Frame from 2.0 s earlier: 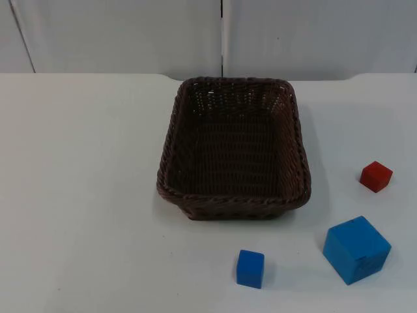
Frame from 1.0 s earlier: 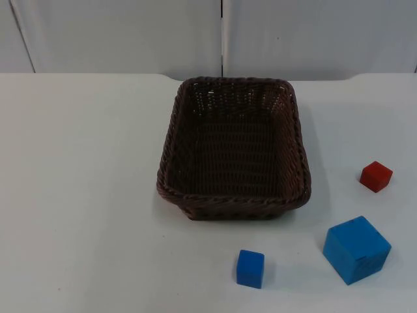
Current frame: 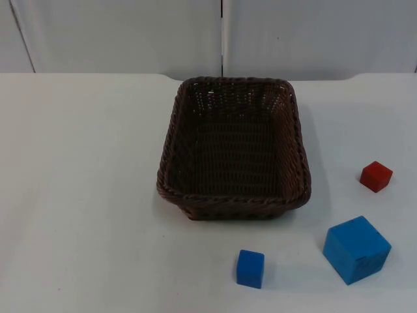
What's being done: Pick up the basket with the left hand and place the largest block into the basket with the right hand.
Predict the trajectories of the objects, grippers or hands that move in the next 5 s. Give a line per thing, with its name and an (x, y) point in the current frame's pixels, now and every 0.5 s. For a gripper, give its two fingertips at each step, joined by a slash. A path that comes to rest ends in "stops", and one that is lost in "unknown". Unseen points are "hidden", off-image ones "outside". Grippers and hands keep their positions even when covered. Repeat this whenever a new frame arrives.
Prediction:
left gripper: outside (0, 68)/(34, 55) (0, 24)/(40, 13) (21, 20)/(89, 10) (59, 52)/(135, 43) (104, 98)/(172, 92) (135, 136)/(197, 131) (142, 160)/(202, 152) (151, 171)/(203, 162) (166, 170)/(197, 164) (181, 169)/(192, 167)

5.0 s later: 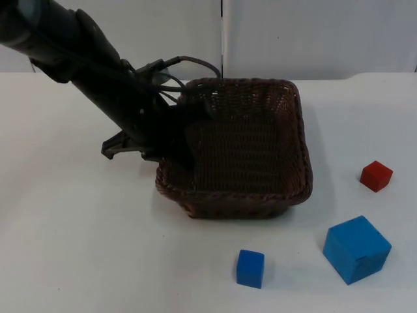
dark brown wicker basket: (235, 148) (242, 90) (235, 90) (203, 102) (171, 114) (142, 142) (114, 170) (114, 174) (115, 179) stops
left gripper: (181, 169)/(192, 167) (184, 116)/(195, 113) (177, 112)/(188, 110) (144, 124)/(157, 120) (112, 135)/(126, 131) (76, 163)/(91, 159) (40, 192)/(56, 186) (41, 194)/(57, 189) stops

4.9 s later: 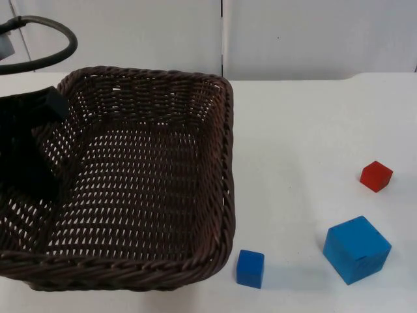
large blue block: (357, 250) (357, 250) (357, 250) (357, 250) (357, 250) (357, 250) (357, 250) (360, 233) (370, 192) (379, 150) (399, 99)
right gripper: outside outside (410, 143)/(416, 134) (376, 180)/(407, 167) (346, 208)/(387, 193) (325, 236)/(370, 216) (316, 261)/(365, 235) (322, 251)/(370, 223) (339, 206)/(382, 180) (357, 161)/(394, 137) (385, 107)/(408, 85)

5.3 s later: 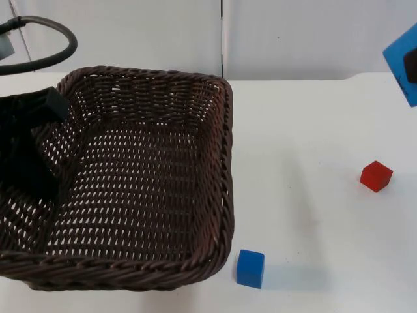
dark brown wicker basket: (115, 179) (115, 179) (115, 178) (115, 178) (115, 179) (114, 181) (114, 181) (114, 181) (117, 177) (115, 159) (115, 164)
large blue block: (414, 64) (414, 64) (330, 34) (255, 20) (222, 68) (188, 116) (174, 134) (174, 133) (175, 128) (169, 112) (165, 126)
left gripper: (41, 197)/(57, 192) (41, 197)/(57, 192) (41, 197)/(57, 191) (41, 197)/(57, 191) (41, 198)/(56, 193) (41, 199)/(56, 194) (40, 200)/(56, 194) (40, 199)/(56, 194) (44, 195)/(60, 189) (47, 182)/(63, 177) (56, 186)/(69, 183)
right gripper: (407, 70)/(416, 51) (407, 70)/(416, 51) (316, 41)/(340, 23) (235, 28)/(272, 9) (194, 77)/(238, 55) (152, 125)/(204, 102) (134, 99)/(190, 74) (187, 36)/(233, 16) (229, 18)/(266, 2) (232, 13)/(267, 0) (232, 13)/(266, 0)

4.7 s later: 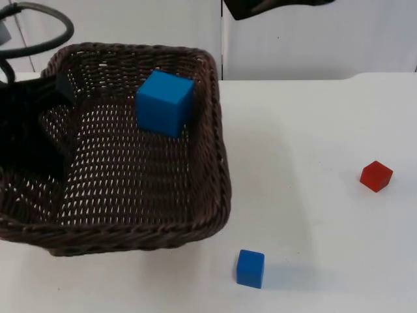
dark brown wicker basket: (113, 149) (117, 174) (119, 181) stops
large blue block: (165, 104) (165, 140) (164, 147) stops
left gripper: (48, 175)/(63, 170) (61, 194)/(74, 191) (52, 191)/(79, 187) (36, 171)/(87, 164) (22, 132)/(91, 123) (17, 117)/(89, 106) (3, 84)/(78, 69) (0, 42)/(53, 28) (0, 33)/(19, 20) outside outside
right gripper: (232, 12)/(266, 0) (232, 14)/(267, 0) (233, 14)/(267, 0) (231, 10)/(266, 0) outside outside outside (282, 24)/(393, 26) (326, 52)/(416, 55) outside outside

